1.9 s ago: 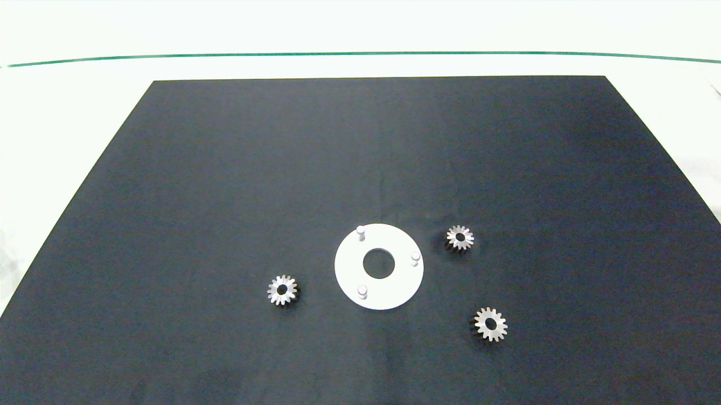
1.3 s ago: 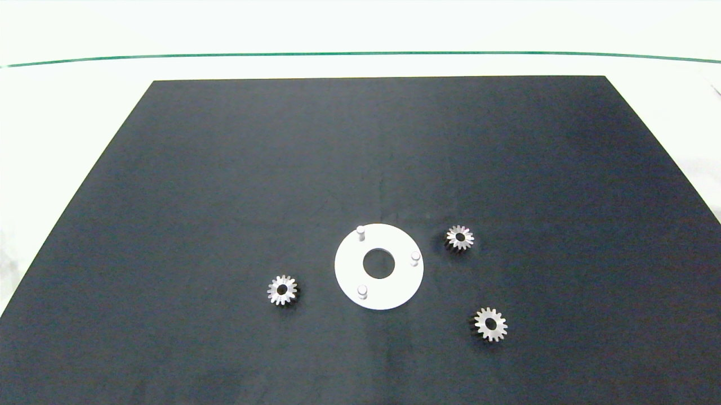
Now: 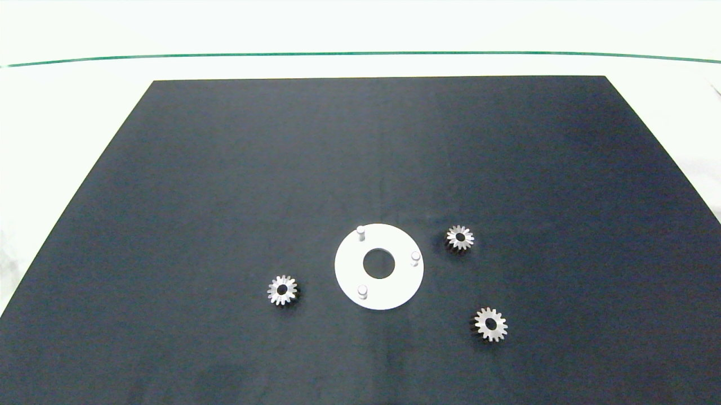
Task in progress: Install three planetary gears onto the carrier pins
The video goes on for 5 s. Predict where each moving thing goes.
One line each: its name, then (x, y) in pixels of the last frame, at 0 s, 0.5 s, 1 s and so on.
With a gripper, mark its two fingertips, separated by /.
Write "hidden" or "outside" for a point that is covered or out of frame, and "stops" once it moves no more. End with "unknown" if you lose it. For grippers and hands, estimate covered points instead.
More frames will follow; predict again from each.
robot's right gripper: outside outside outside (717, 363)/outside (603, 329)/(654, 277) (538, 343)/(577, 282) (502, 351)/(538, 285) (470, 347)/(506, 285) (462, 352)/(497, 293) (464, 352)/(494, 299) (468, 347)/(493, 305)

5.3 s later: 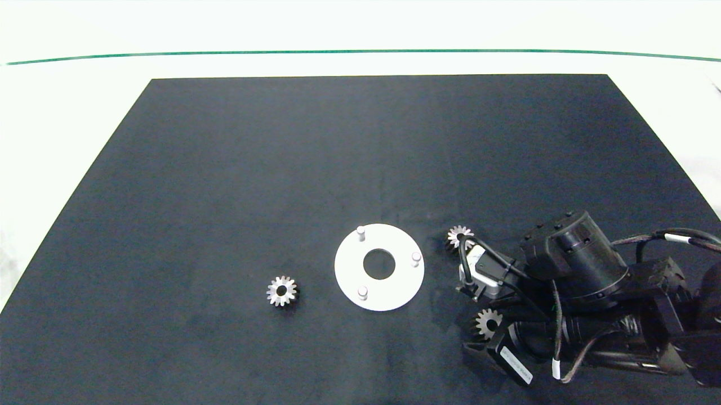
small silver gear: (491, 326) (490, 326) (490, 326) (487, 322) (475, 298) (431, 272) (400, 273) (372, 277) (362, 285) stops
robot's right gripper: (469, 339)/(491, 304) (471, 335)/(488, 309) (474, 332)/(485, 314) (475, 324)/(482, 311) (459, 294)/(467, 280) (411, 275)/(421, 261) (387, 274)/(396, 259) (356, 285)/(365, 270) (348, 293)/(357, 277) stops

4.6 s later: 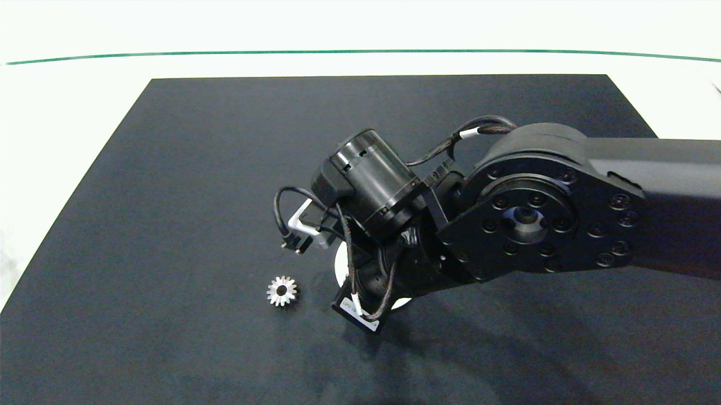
robot's right gripper: (347, 288)/(355, 274) (349, 291)/(357, 277) (356, 288)/(364, 274) (352, 291)/(360, 277) (337, 317)/(371, 256) (340, 316)/(375, 255) (414, 271)/(452, 217) (480, 256)/(522, 217) (467, 249)/(510, 213) (443, 248)/(484, 215) (437, 247)/(477, 215)

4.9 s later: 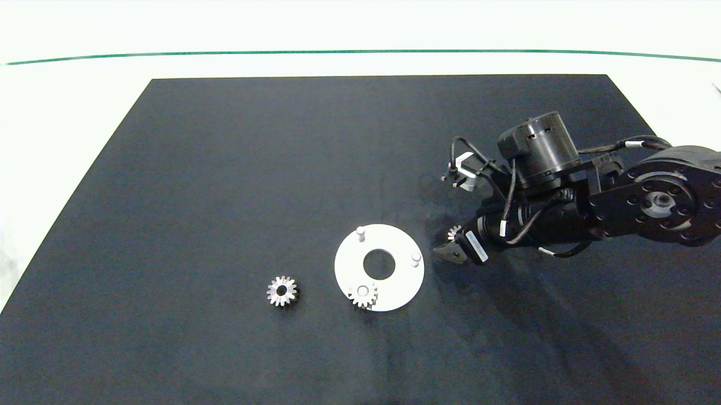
small silver gear: (460, 239) (460, 239) (459, 238) (459, 238) (458, 237) (461, 239) (471, 233) (434, 230) (422, 245) (419, 252) (419, 253)
robot's right gripper: (437, 247)/(478, 215) (437, 249)/(473, 220) (440, 248)/(469, 224) (444, 247)/(467, 227) (447, 244)/(464, 230) (452, 244)/(463, 235) (462, 238)/(471, 229) (428, 234)/(437, 223) (415, 250)/(424, 239) (412, 257)/(421, 246) (413, 257)/(421, 246)

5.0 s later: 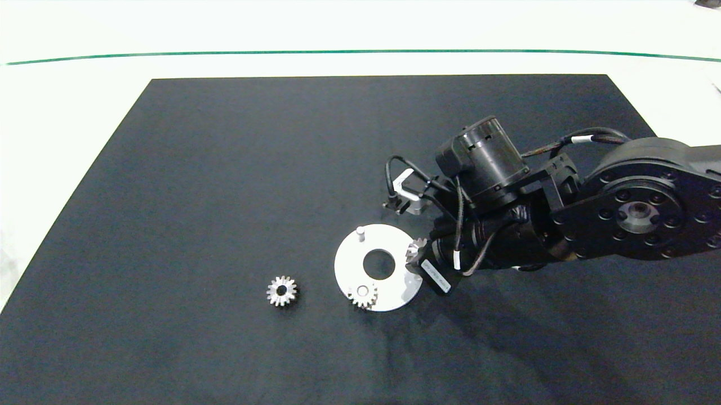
robot's left gripper: outside outside outside outside outside outside outside outside outside outside outside/(32, 319)
robot's right gripper: (413, 257)/(421, 246) (409, 254)/(417, 244) (408, 255)/(417, 245) (407, 255)/(416, 245) (408, 256)/(416, 246) (408, 257)/(417, 247) (412, 260)/(420, 249) (398, 277)/(438, 231) (418, 268)/(461, 220) (568, 252)/(626, 201) (687, 257)/outside

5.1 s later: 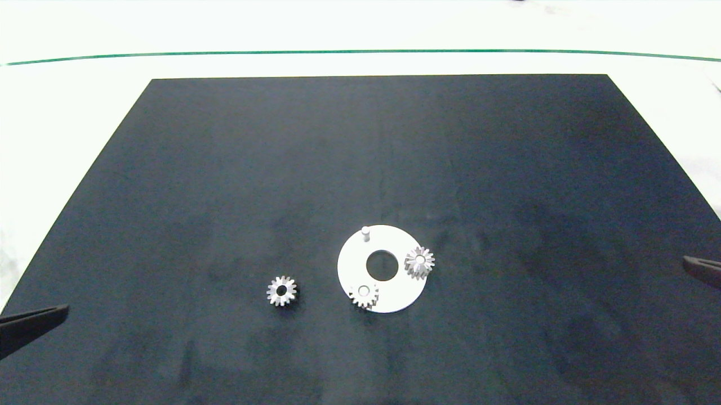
robot's left gripper: outside/(56, 309) (89, 298)/(162, 335) (152, 302)/(211, 351) (194, 280)/(248, 328) (208, 273)/(259, 319) (233, 278)/(282, 326) (249, 276)/(296, 324) (255, 269)/(299, 315) (261, 266)/(301, 307) (264, 274)/(297, 308) (268, 278)/(294, 305)
robot's right gripper: (692, 256)/outside outside outside outside outside outside outside outside stops

